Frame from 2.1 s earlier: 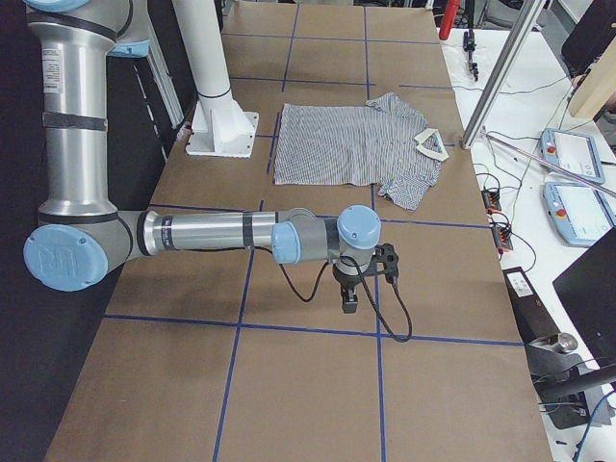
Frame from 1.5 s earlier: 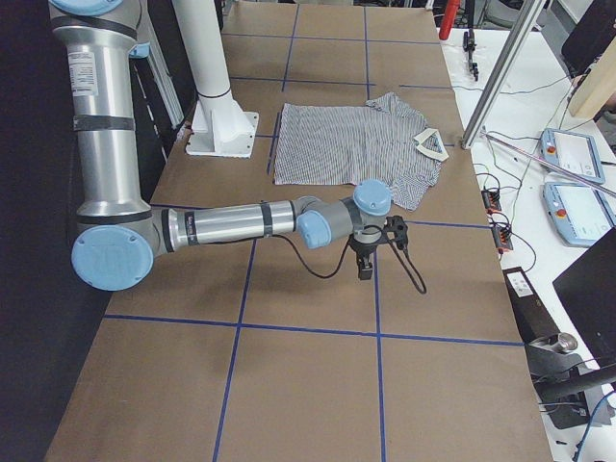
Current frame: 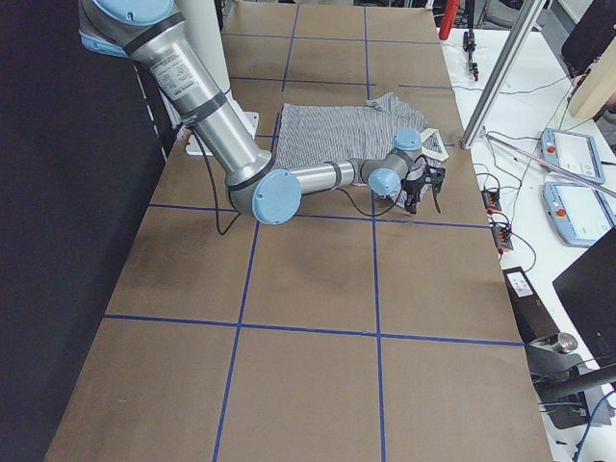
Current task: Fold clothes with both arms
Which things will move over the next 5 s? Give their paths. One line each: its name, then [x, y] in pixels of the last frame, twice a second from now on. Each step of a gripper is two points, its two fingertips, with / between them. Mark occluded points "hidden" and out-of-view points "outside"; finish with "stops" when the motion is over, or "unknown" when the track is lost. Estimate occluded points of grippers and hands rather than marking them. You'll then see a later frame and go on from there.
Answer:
robot's left gripper: outside outside outside outside outside outside outside outside outside [362, 2]/[359, 7] [379, 48]/[379, 55]
robot's right gripper: [416, 202]/[413, 213] [414, 204]/[412, 213] [413, 203]/[413, 203] [397, 173]/[397, 173] [391, 154]/[391, 154] [401, 162]/[401, 162] [413, 165]/[413, 165] [418, 157]/[416, 162] [421, 142]/[417, 150] [414, 120]/[406, 139] [389, 135]/[380, 157]

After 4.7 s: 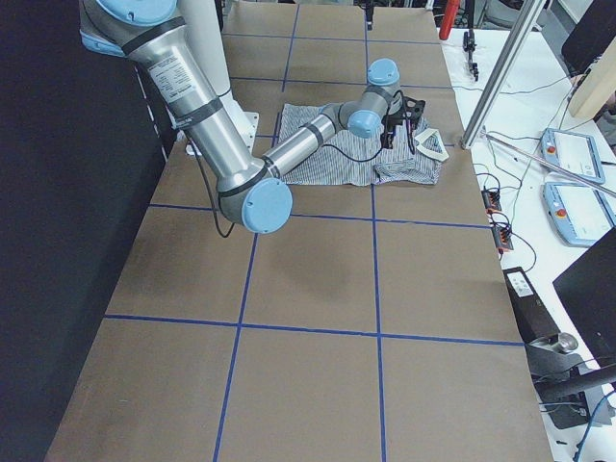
robot's left gripper: [368, 21]/[367, 27] [386, 61]/[386, 67] [392, 86]/[393, 91] [393, 92]/[393, 97] [392, 93]/[393, 98] [392, 94]/[392, 98] [392, 96]/[392, 97] [395, 95]/[395, 95] [388, 114]/[388, 114] [392, 118]/[392, 119] [398, 114]/[398, 114]
robot's right gripper: [402, 125]/[393, 146] [383, 140]/[375, 163] stops

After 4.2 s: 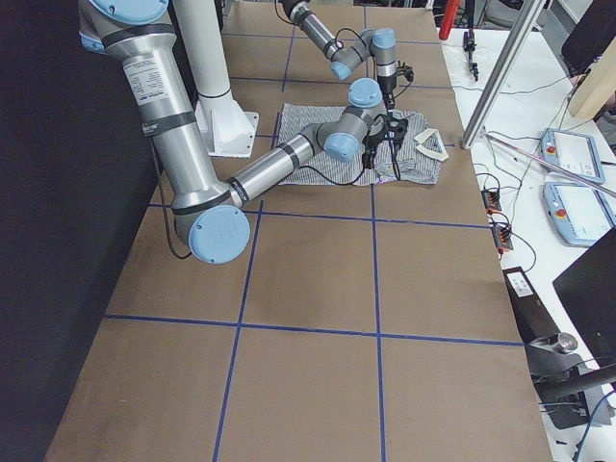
robot's left gripper: [389, 117]/[389, 117] [394, 117]/[394, 118] [400, 113]/[400, 114] [402, 112]/[402, 113] [404, 108]/[406, 112] [386, 100]/[388, 104] [382, 99]/[384, 102] [382, 99]/[384, 102] [382, 99]/[384, 102] [381, 99]/[383, 102] [355, 95]/[357, 97]
robot's right gripper: [379, 143]/[372, 167] [380, 144]/[372, 167] [380, 144]/[372, 167] [380, 144]/[372, 167] [369, 139]/[360, 161] [322, 144]/[310, 163] [292, 161]/[280, 177] [288, 171]/[275, 184] [287, 176]/[277, 185] [283, 179]/[282, 179] [282, 173]/[282, 174]

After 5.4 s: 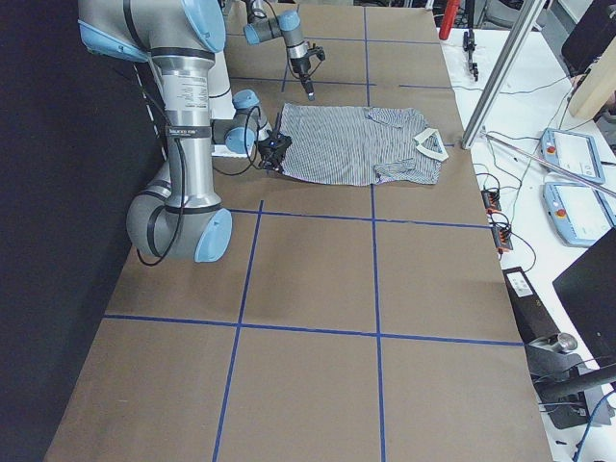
striped polo shirt: [357, 145] [357, 145] [357, 145] [357, 145] [357, 145] [357, 145] [343, 139] [354, 142] [365, 144] [372, 144] [374, 144]
robot's left gripper: [314, 97]/[316, 101] [296, 101]/[298, 106] [291, 103]/[293, 109] [288, 104]/[290, 110] [287, 105]/[288, 110] [284, 107]/[284, 107] [272, 88]/[272, 88] [303, 80]/[303, 80] [352, 88]/[352, 88] [377, 94]/[377, 94] [383, 97]/[383, 97]
robot's right gripper: [282, 172]/[281, 173] [282, 174]/[281, 174] [281, 174]/[281, 174] [281, 174]/[281, 174] [281, 174]/[281, 174] [280, 173]/[280, 173] [267, 158]/[267, 158] [297, 145]/[296, 145] [357, 152]/[356, 152] [395, 162]/[394, 163] [404, 165]/[404, 165]

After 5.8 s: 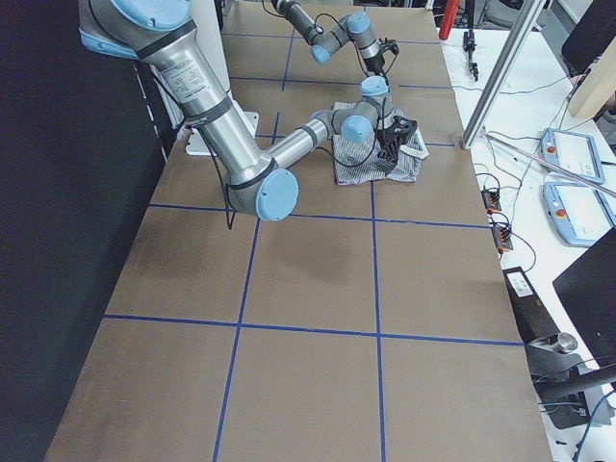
robot's right gripper: [396, 162]/[395, 163] [392, 162]/[392, 163] [401, 167]/[401, 167] [404, 172]/[404, 173] [405, 173]/[405, 174] [400, 167]/[399, 168] [403, 165]/[403, 165] [407, 168]/[406, 169] [406, 173]/[406, 174] [410, 171]/[406, 178] [393, 164]/[388, 173]

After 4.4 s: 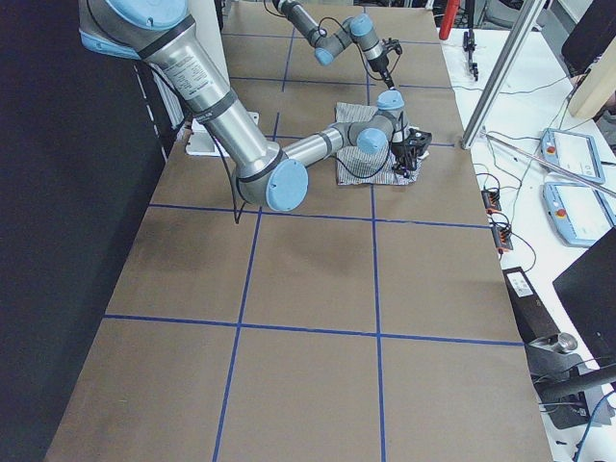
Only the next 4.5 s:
striped polo shirt: [377, 144] [377, 144] [377, 144] [377, 144] [377, 144] [369, 147] [338, 156] [324, 160] [318, 161] [312, 162]
robot's left gripper: [392, 92]/[394, 95] [394, 86]/[395, 89] [393, 85]/[394, 87] [393, 85]/[394, 87] [393, 85]/[395, 87] [393, 85]/[395, 87] [393, 83]/[394, 86] [376, 83]/[378, 85] [339, 93]/[342, 96] [320, 108]/[322, 112]
robot's right gripper: [410, 172]/[406, 178] [399, 164]/[394, 173] [358, 172]/[351, 182] [348, 175]/[341, 186] [344, 177]/[338, 186] [339, 178]/[339, 179] [285, 166]/[285, 167] [247, 158]/[246, 159] [285, 142]/[272, 158] [307, 143]/[293, 163]

